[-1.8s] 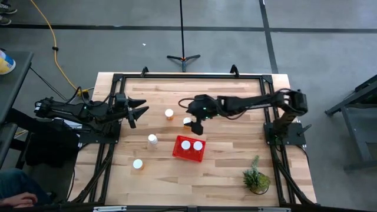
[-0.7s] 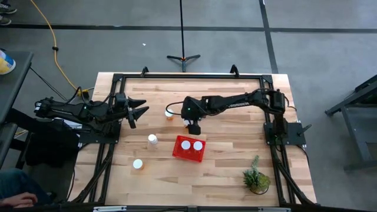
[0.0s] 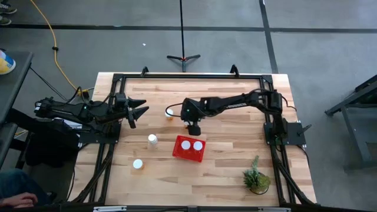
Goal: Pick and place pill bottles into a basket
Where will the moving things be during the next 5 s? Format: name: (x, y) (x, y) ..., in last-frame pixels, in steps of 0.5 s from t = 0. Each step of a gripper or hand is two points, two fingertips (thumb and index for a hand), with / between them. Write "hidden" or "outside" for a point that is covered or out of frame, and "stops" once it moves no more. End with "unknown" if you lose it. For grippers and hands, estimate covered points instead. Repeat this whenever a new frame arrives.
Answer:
amber pill bottle with white cap: (187, 123) (187, 123) (187, 123) (184, 123) (180, 123) (177, 124) hidden hidden hidden hidden hidden
robot's right gripper: (186, 128)/(185, 118) (186, 128)/(185, 118) (185, 127)/(186, 117) (185, 126)/(186, 119) (182, 124)/(184, 118) (174, 131)/(174, 124) (176, 150)/(177, 142) (175, 151)/(177, 144) (177, 153)/(178, 146) (177, 144)/(180, 137) (178, 143)/(180, 137)

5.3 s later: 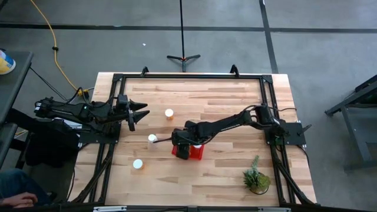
robot's right gripper: (179, 145)/(181, 139) (178, 147)/(181, 139) (175, 149)/(178, 139) (182, 120)/(184, 112) (190, 139)/(192, 131) (186, 156)/(187, 147) (187, 155)/(188, 146) stops

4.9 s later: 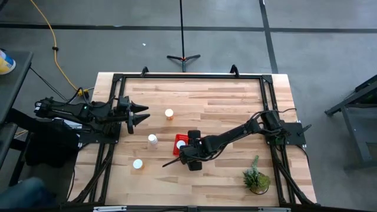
person's hand: outside outside outside outside outside outside (6, 202)/(11, 196) (24, 199)/(30, 194) (53, 204)/(59, 200) (47, 203)/(53, 198) (39, 201)/(44, 193)
robot's left gripper: (149, 108)/(150, 115) (149, 108)/(150, 115) (149, 108)/(150, 115) (149, 108)/(150, 115) (149, 108)/(150, 115) (149, 108)/(150, 115) (149, 108)/(150, 115) (149, 108)/(150, 115) (150, 108)/(152, 116) (162, 110)/(166, 121) (168, 106)/(173, 116)
robot's right gripper: (188, 153)/(188, 147) (188, 151)/(188, 148) (189, 150)/(189, 150) (186, 150)/(186, 150) (186, 150)/(186, 149) (186, 147)/(186, 147) (181, 136)/(182, 133) (181, 112)/(183, 105) (218, 113)/(219, 110) (222, 108)/(226, 102) (222, 106)/(226, 100)

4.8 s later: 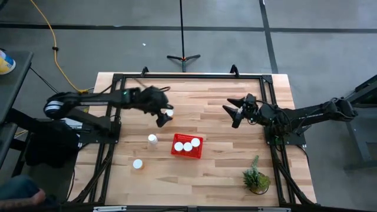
person's hand: (39, 201)/(44, 193) outside outside outside outside (8, 206)/(14, 201) outside outside outside outside (18, 205)/(25, 200)

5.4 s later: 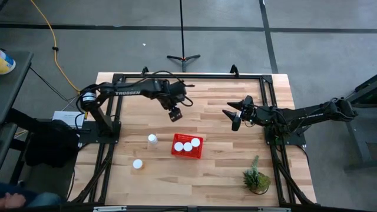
amber pill bottle with white cap: hidden (184, 123) (183, 131) (182, 132) (181, 136) (180, 139) stops
person's hand: (18, 205)/(25, 200) (32, 207)/(38, 206) outside outside outside (8, 207)/(14, 204) outside outside outside outside outside
robot's left gripper: (173, 107)/(178, 115) (180, 118)/(183, 127) (181, 126)/(182, 136) (180, 128)/(182, 138) (180, 132)/(181, 138) (174, 129)/(175, 136) (162, 125)/(163, 134) (146, 127)/(150, 141) (150, 129)/(154, 142) stops

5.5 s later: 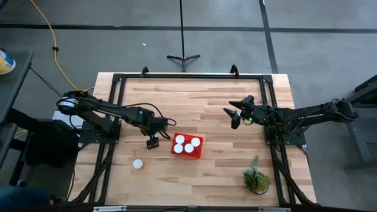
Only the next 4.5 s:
white pill bottle: hidden hidden hidden hidden (170, 135) (179, 135) (188, 135) (187, 136) stops
robot's left gripper: (153, 130)/(156, 142) (153, 133)/(155, 143) (152, 134)/(154, 143) (153, 135)/(153, 142) (167, 130)/(167, 137) (180, 126)/(181, 134) (185, 130)/(186, 138) (185, 132)/(185, 139) (185, 133)/(185, 141) (186, 134)/(186, 142)

